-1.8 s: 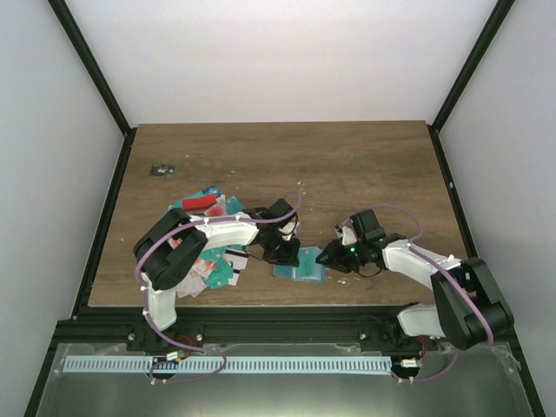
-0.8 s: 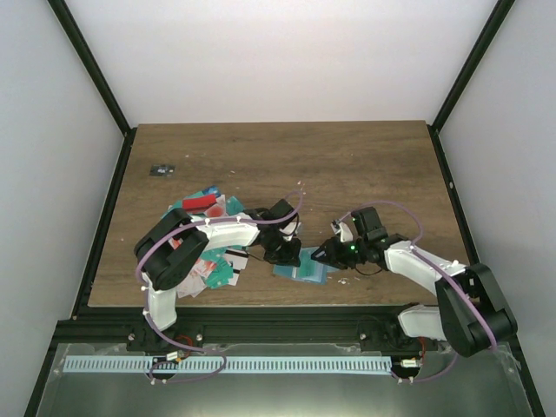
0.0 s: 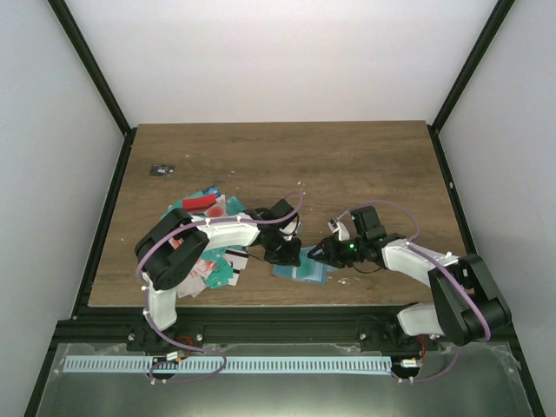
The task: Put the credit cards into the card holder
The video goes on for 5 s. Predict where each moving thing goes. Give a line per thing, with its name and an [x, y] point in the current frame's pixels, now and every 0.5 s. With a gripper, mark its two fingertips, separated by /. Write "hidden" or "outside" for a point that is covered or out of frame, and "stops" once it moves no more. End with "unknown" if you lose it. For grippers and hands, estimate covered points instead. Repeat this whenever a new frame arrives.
teal credit card: [306, 262] [308, 264] [308, 264] [309, 265] [297, 262] stops
robot's left gripper: [299, 264]/[299, 264] [299, 264]/[300, 264] [300, 265]/[300, 265] [301, 265]/[301, 265] [301, 250]/[303, 250] [239, 233]/[248, 231] [209, 270]/[221, 264] [201, 285]/[212, 275] [210, 281]/[221, 271] [236, 269]/[246, 261] [240, 247]/[252, 241]
robot's right gripper: [308, 255]/[314, 258] [314, 253]/[321, 256] [314, 258]/[322, 261] [312, 258]/[319, 261] [307, 260]/[314, 264] [254, 233]/[262, 236] [244, 238]/[253, 240] [222, 250]/[232, 251] [226, 260]/[238, 261] [243, 246]/[255, 247] [246, 237]/[258, 239]

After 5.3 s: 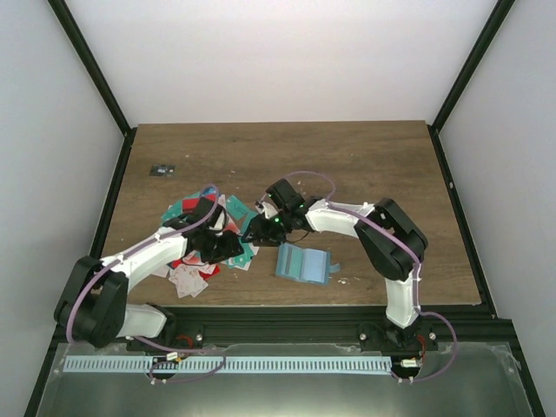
robot's left gripper: [229, 256]/[243, 251] [230, 257]/[242, 253] [237, 255]/[244, 252] [244, 260]/[249, 258] [211, 249]/[228, 243] [196, 251]/[207, 234] [200, 255]/[202, 240] [200, 250]/[199, 238] [202, 251]/[201, 239] [204, 247]/[204, 235] [205, 244]/[205, 232]
robot's right gripper: [242, 241]/[253, 244] [241, 249]/[252, 252] [241, 246]/[251, 251] [230, 240]/[237, 245] [236, 241]/[245, 244] [230, 243]/[239, 247] [249, 251]/[258, 255] [254, 248]/[263, 252] [255, 250]/[264, 253] stops

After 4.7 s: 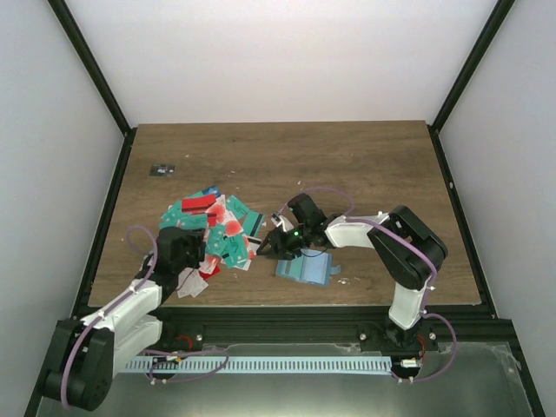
white card with red circles: hidden hidden [191, 233] [190, 231] [189, 237] [196, 224] [241, 207] [292, 205] [306, 208] [308, 210] [302, 227]
robot's left gripper: [204, 241]/[204, 229] [206, 245]/[206, 233] [203, 242]/[203, 234] [202, 237]/[202, 236] [202, 246]/[202, 246] [205, 231]/[205, 230] [241, 217]/[242, 217] [296, 215]/[296, 215] [294, 215]/[301, 214] [297, 210]/[300, 209] [301, 218]/[301, 218]
robot's right gripper: [258, 252]/[266, 256] [258, 252]/[266, 255] [260, 256]/[269, 259] [262, 255]/[270, 259] [261, 247]/[270, 250] [266, 241]/[275, 242] [287, 223]/[297, 225] [302, 214]/[308, 217] [307, 220]/[308, 220] [307, 223]/[307, 223] [308, 224]/[314, 227]

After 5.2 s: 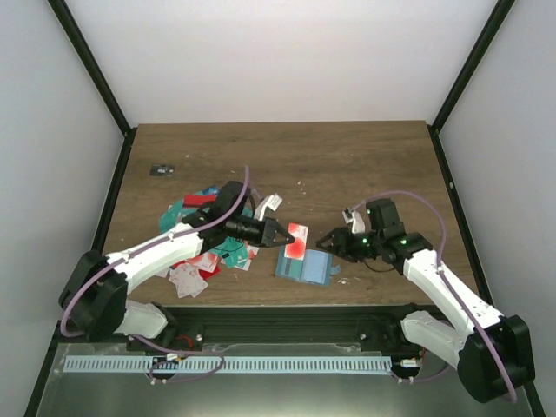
white card with red circles: [296, 242] [294, 260] [296, 262] [296, 262] [296, 262] [299, 262] [303, 262] [307, 262] stops
robot's left gripper: [293, 240]/[294, 240] [292, 258]/[292, 258] [295, 260]/[295, 260] [295, 259]/[296, 259] [294, 259]/[294, 259] [299, 261]/[299, 261] [302, 259]/[302, 259] [306, 259]/[306, 259] [309, 261]/[310, 261] [304, 267]/[311, 266] [302, 265]/[312, 265]
robot's right gripper: [317, 244]/[326, 248] [323, 264]/[330, 267] [322, 266]/[329, 270] stops

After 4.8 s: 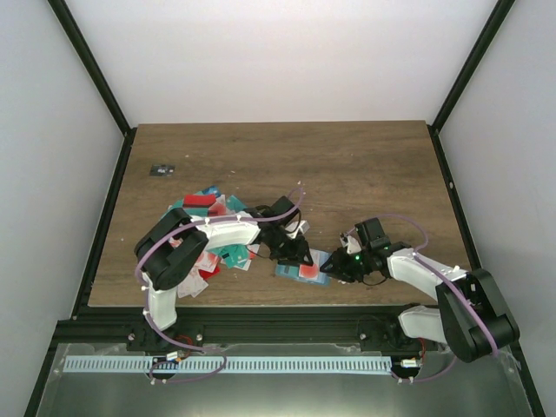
robot's right gripper: [321, 269]/[327, 273] [320, 268]/[326, 271] [320, 267]/[326, 271] [320, 266]/[327, 270] [317, 260]/[324, 265] stops

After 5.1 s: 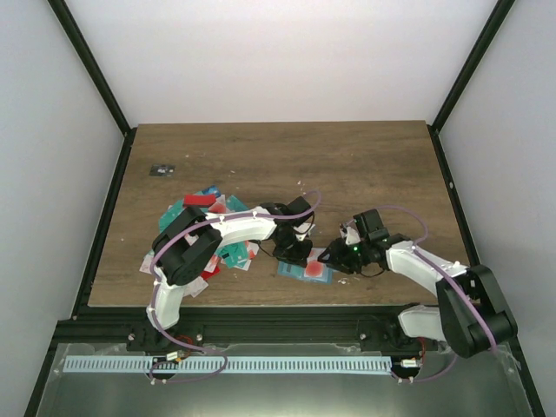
white card with red circles: [314, 262] [314, 262] [302, 261] stops
robot's left gripper: [304, 265]/[305, 265] [305, 265]/[305, 265] [280, 233]/[283, 233] [218, 245]/[236, 242] [176, 265]/[203, 247] [174, 286]/[196, 263] [206, 273]/[225, 257] [212, 256]/[229, 245] [221, 266]/[230, 260] [230, 262]/[234, 259] [219, 244]/[229, 238]
robot's right gripper: [318, 259]/[326, 264] [315, 258]/[323, 263] [295, 246]/[303, 251] [245, 225]/[253, 227] [241, 234]/[250, 237] [246, 245]/[255, 248] [258, 247]/[267, 250] [251, 241]/[260, 244] [242, 241]/[250, 244] [240, 253]/[243, 254] [241, 242]/[242, 243]

